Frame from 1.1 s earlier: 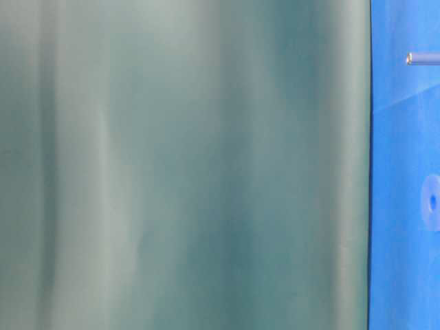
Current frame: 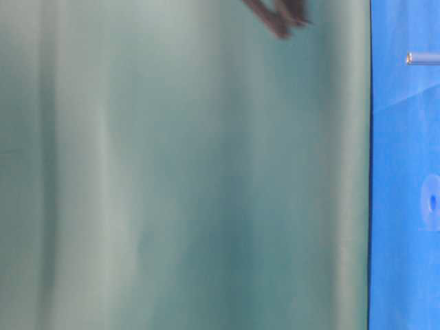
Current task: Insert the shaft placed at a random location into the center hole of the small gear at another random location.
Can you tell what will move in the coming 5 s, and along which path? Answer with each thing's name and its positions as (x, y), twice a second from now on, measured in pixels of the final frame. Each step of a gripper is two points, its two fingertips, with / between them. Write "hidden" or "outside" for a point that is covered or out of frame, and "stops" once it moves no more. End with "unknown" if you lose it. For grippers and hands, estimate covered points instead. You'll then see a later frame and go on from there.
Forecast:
silver metal shaft: (436, 59) (436, 59) (436, 59) (426, 59) (373, 61) (354, 75) (368, 122) (381, 170) (390, 200) stops
black robot gripper: (301, 23)/(284, 36) (348, 42)/(337, 48) (395, 61)/(391, 60) (404, 69)/(403, 65) (349, 70)/(348, 66) (331, 84)/(329, 80) (343, 132)/(342, 127) (356, 180)/(355, 175) (364, 210)/(362, 205) (363, 212)/(362, 207) (363, 213)/(361, 209)

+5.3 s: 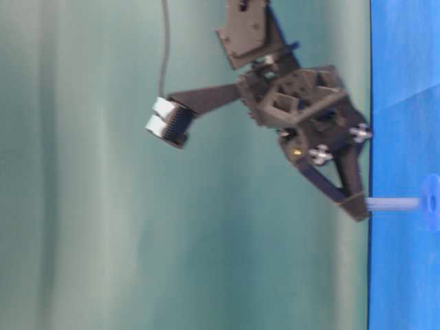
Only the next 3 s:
silver metal shaft: (389, 204) (401, 202) (367, 202) (411, 203) (431, 202) hidden hidden
black robot gripper: (362, 214)/(361, 210) (374, 214)/(373, 209) (340, 213)/(339, 208) (386, 214)/(384, 209) (409, 213)/(408, 208) (426, 218)/(424, 213) (428, 217)/(427, 213)

